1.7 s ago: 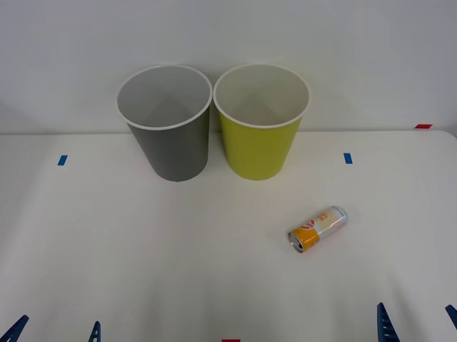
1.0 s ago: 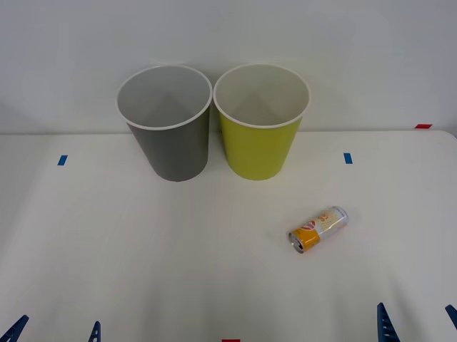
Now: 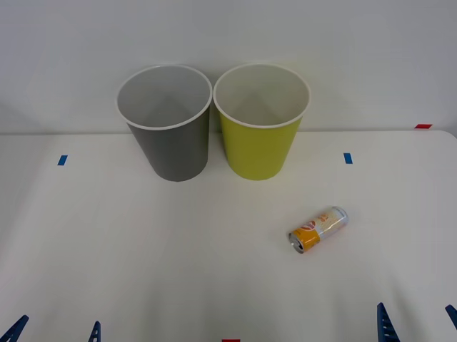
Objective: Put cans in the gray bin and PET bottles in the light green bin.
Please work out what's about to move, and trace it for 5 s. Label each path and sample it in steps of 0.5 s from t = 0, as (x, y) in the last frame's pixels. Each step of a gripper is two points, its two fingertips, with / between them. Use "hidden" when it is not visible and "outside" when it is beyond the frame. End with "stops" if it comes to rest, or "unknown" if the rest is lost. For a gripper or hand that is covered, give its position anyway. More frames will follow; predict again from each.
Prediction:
robot's right gripper: (384, 307)/(447, 308) (384, 307)/(447, 308) (384, 307)/(447, 308) (384, 307)/(447, 308) (382, 310)/(445, 311) (388, 299)/(452, 300) (392, 278)/(453, 285) (398, 261)/(452, 277) (393, 278)/(444, 305) (395, 296)/(450, 336) (384, 257)/(428, 301)

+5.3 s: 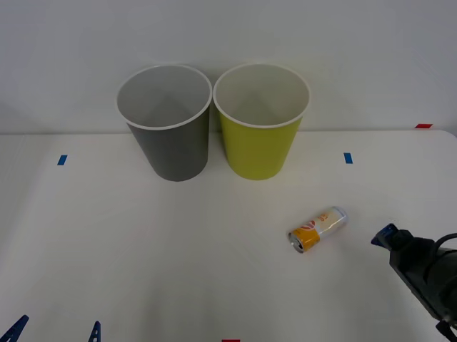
robot's right gripper: (372, 231)/(407, 278) (356, 185)/(389, 231) (333, 182)/(373, 219) (333, 191)/(370, 227) (327, 195)/(364, 228) (328, 201)/(362, 236) (317, 203)/(346, 240) (315, 206)/(344, 242) (306, 209)/(334, 245) (309, 212)/(330, 239) (319, 225)/(320, 226)

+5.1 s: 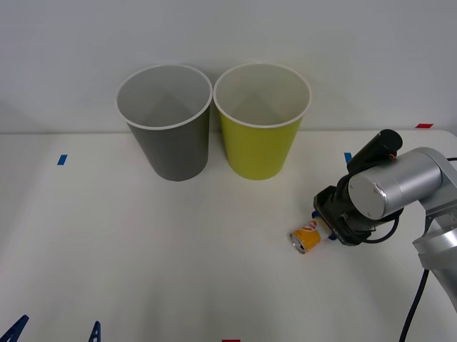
orange and white can: (320, 230) (328, 230) (346, 213) (348, 190) (350, 167) (325, 127) (281, 80) (244, 43) (204, 35) (172, 38) (157, 44)
robot's right gripper: (319, 225)/(320, 226) (328, 225)/(329, 227) (341, 204)/(343, 205) (352, 183)/(354, 184) (341, 153)/(342, 152) (310, 110)/(311, 110) (263, 63)/(265, 62) (227, 29)/(229, 28) (182, 15)/(184, 15) (151, 24)/(153, 23) (140, 31)/(142, 30)

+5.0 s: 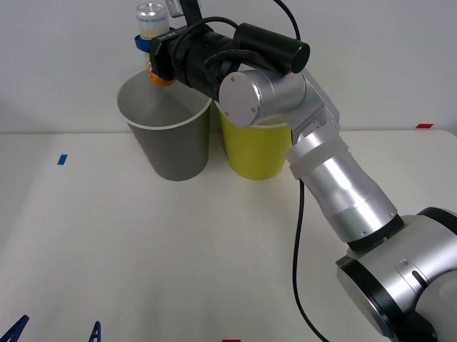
orange and white can: (157, 44) (156, 55) (171, 118) hidden hidden hidden hidden hidden hidden hidden hidden
robot's right gripper: (140, 31)/(142, 30) (133, 29)/(138, 27) (95, 28)/(142, 13) (90, 17)/outside (115, 15)/outside (194, 30)/(254, 14) (267, 59)/(328, 52) (335, 132)/(388, 136) (387, 181)/(443, 187) (401, 196)/outside (407, 257)/outside

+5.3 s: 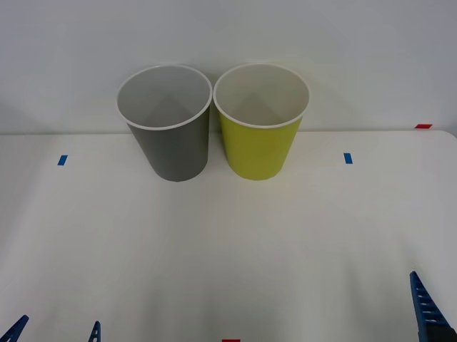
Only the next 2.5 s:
robot's right gripper: (419, 277)/outside (423, 328)/outside (398, 327)/(456, 324) (393, 323)/(450, 319) stops

